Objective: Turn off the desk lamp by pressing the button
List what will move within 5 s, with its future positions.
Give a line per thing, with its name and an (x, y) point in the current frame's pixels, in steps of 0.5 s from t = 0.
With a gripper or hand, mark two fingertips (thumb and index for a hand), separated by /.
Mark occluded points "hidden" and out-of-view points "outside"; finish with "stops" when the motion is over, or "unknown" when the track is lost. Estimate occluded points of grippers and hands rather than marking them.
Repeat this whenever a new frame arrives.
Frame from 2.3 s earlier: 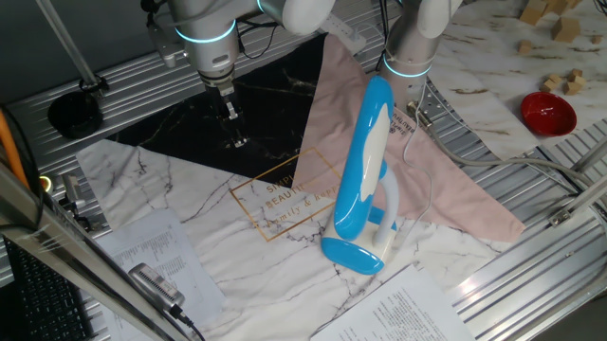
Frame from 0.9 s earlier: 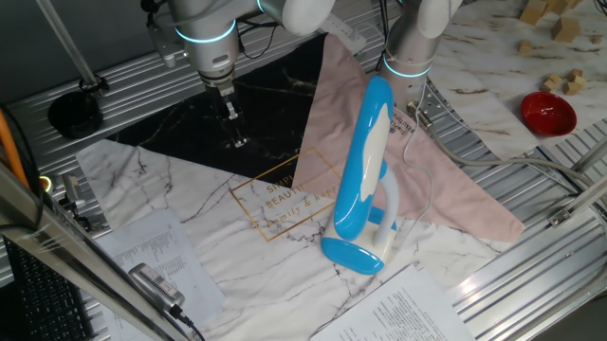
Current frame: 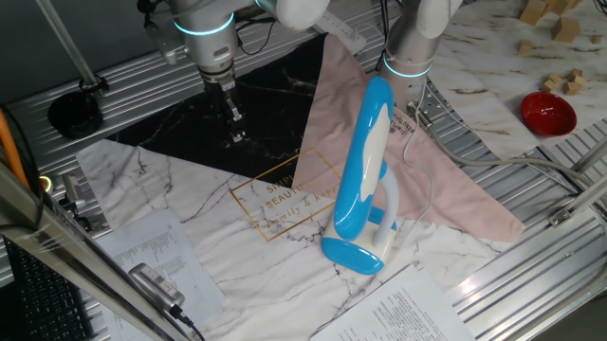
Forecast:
human hand: outside outside outside outside outside outside (155, 278)/(169, 272) (202, 275)/(217, 264) (270, 252)/(288, 238) (312, 239)/(332, 221) (280, 252)/(296, 234)
gripper: (237, 139)/(224, 122) (232, 132)/(231, 131) (231, 132)/(231, 132) (231, 132)/(231, 132) (231, 132)/(231, 132) (232, 132)/(232, 132) (232, 132)/(232, 132) (232, 138)/(232, 138) stops

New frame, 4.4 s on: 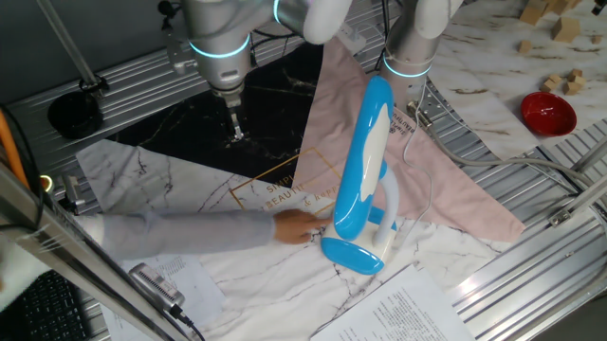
human hand: (312, 238)/(333, 221) (313, 244)/(329, 224) (150, 283)/(162, 276) outside outside outside outside outside outside outside outside
gripper: (234, 139)/(234, 139) (234, 139)/(234, 139) (234, 139)/(234, 139) (234, 138)/(234, 138) (235, 138)/(235, 138) (238, 142)/(238, 142) (244, 153)/(244, 153) stops

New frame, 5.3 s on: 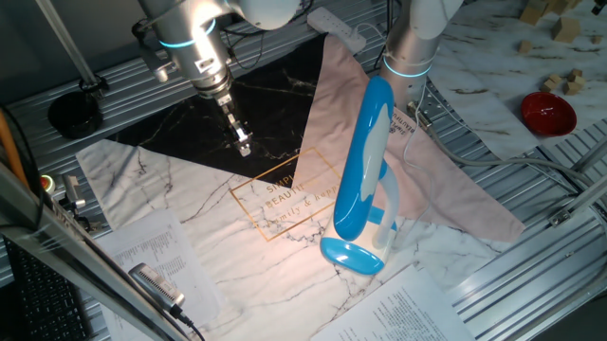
gripper: (246, 153)/(246, 153) (263, 165)/(263, 165) (274, 175)/(274, 175) (277, 178)/(277, 178) (277, 178)/(277, 178) (291, 185)/(291, 185) (311, 194)/(311, 194) (317, 205)/(317, 205) (320, 212)/(320, 212) (320, 211)/(320, 211) (326, 216)/(326, 216)

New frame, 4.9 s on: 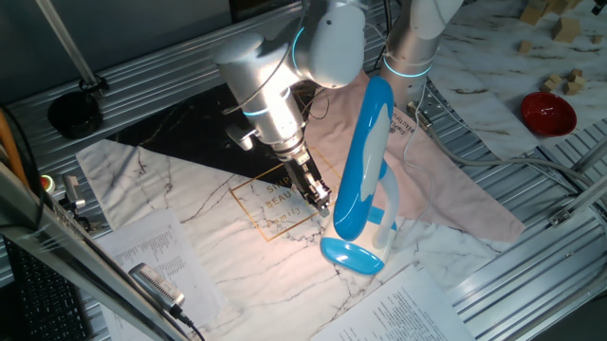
gripper: (325, 215)/(325, 215) (329, 217)/(329, 217) (336, 222)/(336, 222) (337, 222)/(337, 222) (337, 224)/(337, 224) (337, 225)/(337, 225) (340, 224)/(340, 224) (339, 224)/(339, 224) (339, 221)/(339, 221) (338, 221)/(338, 221) (335, 216)/(335, 216)

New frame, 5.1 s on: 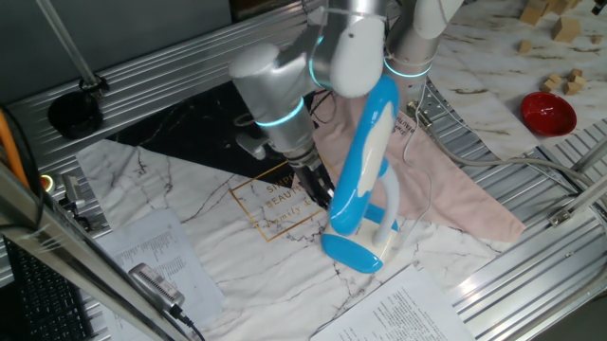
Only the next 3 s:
gripper: (331, 213)/(331, 213) (319, 195)/(319, 195) (304, 185)/(304, 185) (292, 178)/(292, 178) (286, 175)/(286, 175) stops

